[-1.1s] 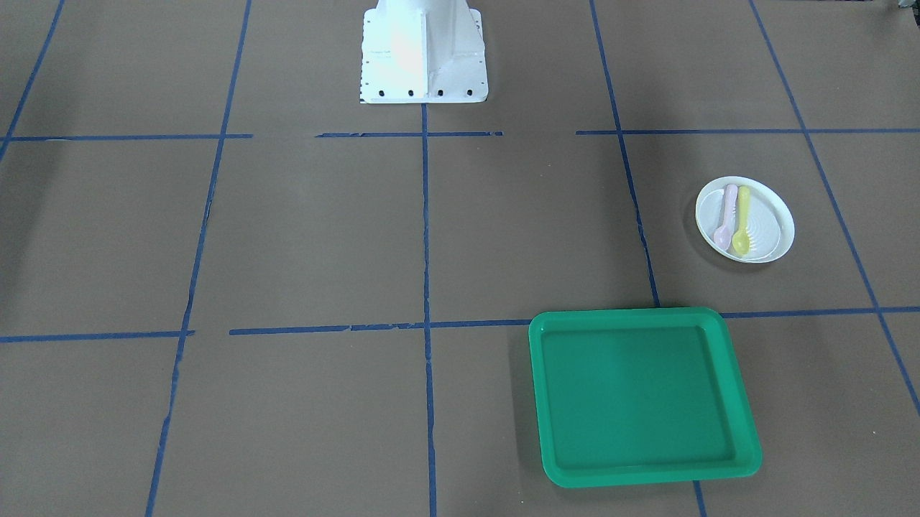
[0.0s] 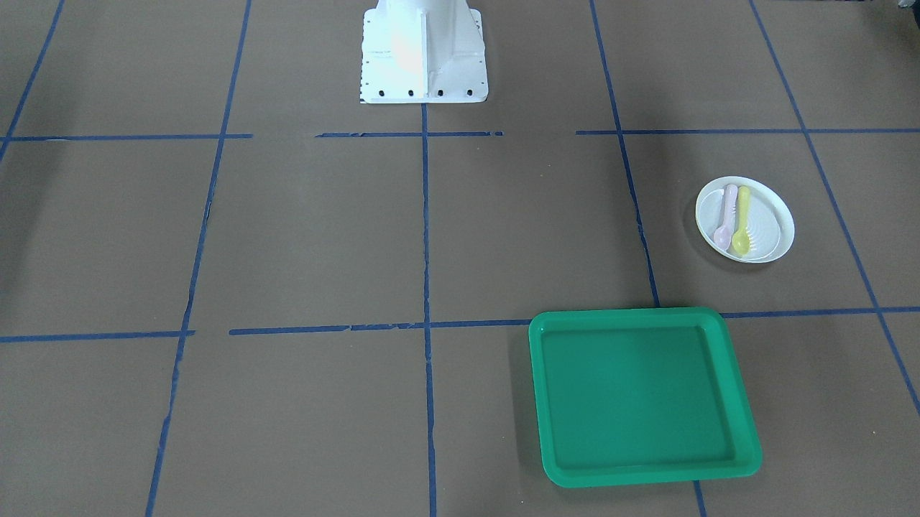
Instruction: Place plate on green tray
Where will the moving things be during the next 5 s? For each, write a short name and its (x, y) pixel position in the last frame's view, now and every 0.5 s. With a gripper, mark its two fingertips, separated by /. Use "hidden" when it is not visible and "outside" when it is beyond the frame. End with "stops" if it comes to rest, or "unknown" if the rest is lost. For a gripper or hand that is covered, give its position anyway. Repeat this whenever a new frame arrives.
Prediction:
white round plate: (745, 220) (745, 220) (745, 220) (745, 220) (745, 220) (745, 220) (745, 220) (738, 222) (723, 226) (702, 275) (678, 343)
yellow plastic spoon: (742, 223) (742, 223) (742, 223) (742, 223) (742, 223) (742, 223) (742, 223) (735, 225) (720, 230) (699, 279) (677, 346)
pink plastic spoon: (726, 218) (726, 218) (726, 218) (726, 218) (726, 218) (726, 218) (726, 218) (719, 222) (702, 229) (681, 280) (658, 349)
robot's left gripper: outside outside/(892, 185) (882, 203)/(840, 201) (846, 206)/(805, 203) (823, 212)/(785, 209) (811, 219)/(778, 216) (800, 221)/(779, 219) (789, 221)/(783, 221) (767, 215)/(766, 215) (762, 267)/(761, 267) (747, 354)/(746, 355)

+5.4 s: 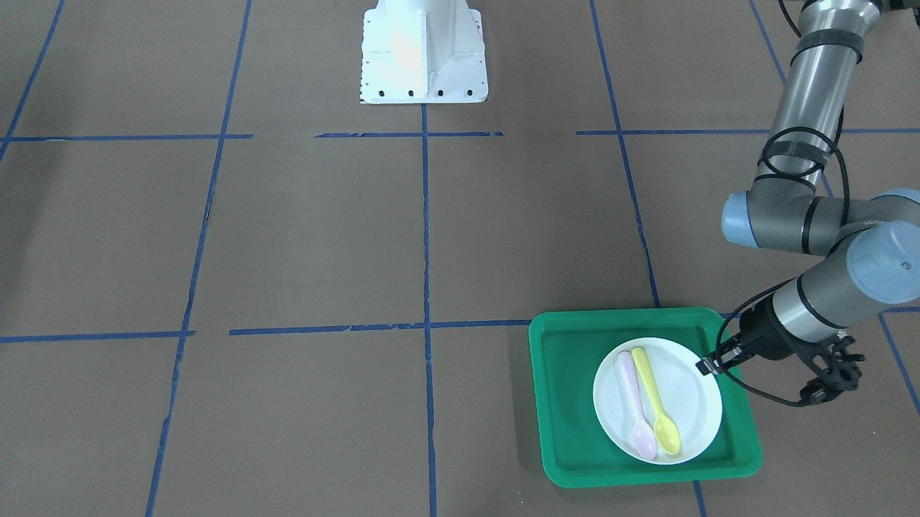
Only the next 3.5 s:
white round plate: (657, 401) (633, 394) stops
yellow plastic spoon: (657, 404) (633, 397) stops
pink plastic spoon: (638, 408) (613, 400) stops
robot's left gripper: (703, 369)/(702, 369) (680, 358)/(672, 362) (744, 335)/(716, 348) (861, 267)/(821, 269) outside outside outside outside

